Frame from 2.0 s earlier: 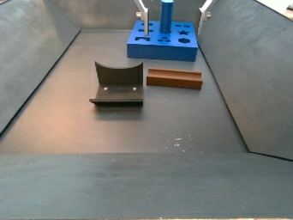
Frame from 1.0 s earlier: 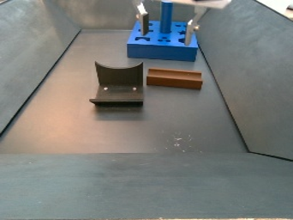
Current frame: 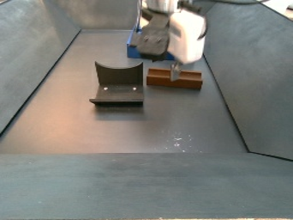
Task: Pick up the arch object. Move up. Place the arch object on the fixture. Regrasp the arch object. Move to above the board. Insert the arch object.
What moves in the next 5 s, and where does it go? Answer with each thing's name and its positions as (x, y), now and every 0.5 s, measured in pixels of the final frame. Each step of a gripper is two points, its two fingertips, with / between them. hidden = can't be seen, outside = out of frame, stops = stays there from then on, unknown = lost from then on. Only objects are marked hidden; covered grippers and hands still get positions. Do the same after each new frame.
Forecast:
brown arch block: (174, 79) (174, 79) (174, 78) (174, 74) (174, 71) (174, 67) (174, 63) (175, 55) (175, 46) (176, 36) (178, 24)
gripper: (155, 62)/(173, 77) (150, 57)/(161, 73) (152, 65)/(157, 82) (156, 71)/(158, 79) (155, 70)/(158, 78) (154, 69)/(157, 76) (155, 64)/(157, 71) (155, 53)/(157, 60) (154, 45)/(157, 50) (154, 35)/(157, 40) (155, 24)/(158, 29)

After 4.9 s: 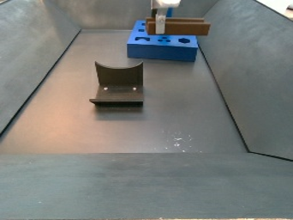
brown arch block: (178, 27) (179, 14) (166, 16) (151, 16) (135, 15) (120, 14) (116, 16) (117, 33) (119, 54) (119, 70) (119, 70)
gripper: (155, 26)/(158, 31) (156, 13)/(159, 17) (144, 16)/(151, 22) (128, 19)/(139, 24) (116, 19)/(130, 24) (108, 24)/(126, 27) (106, 29)/(125, 29) (108, 39)/(126, 38) (111, 71)/(126, 71) (110, 88)/(125, 88) (100, 85)/(133, 85)

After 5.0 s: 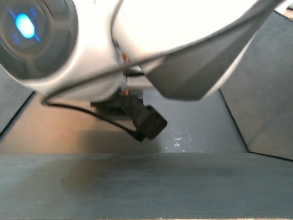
gripper: (100, 85)/(133, 85) (95, 63)/(131, 63) (91, 38)/(129, 37) outside outside outside outside outside outside stops

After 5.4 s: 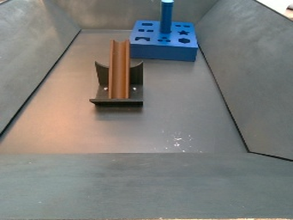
brown arch block: (119, 70) (119, 70) (119, 70) (119, 70) (119, 70) (119, 69) (119, 65) (118, 52) (117, 33) (113, 7) hidden
gripper: outside outside outside outside (101, 20)/(138, 17) (103, 45)/(136, 42) (113, 56)/(127, 55) (111, 39)/(127, 38) (107, 17)/(125, 16) outside outside

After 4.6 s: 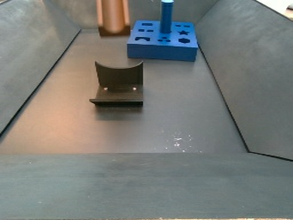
brown arch block: (113, 2) hidden hidden hidden hidden hidden hidden hidden (143, 7) (144, 18) (141, 18)
gripper: outside outside outside outside outside outside outside outside outside (136, 1)/(148, 0) (134, 2)/(147, 2)

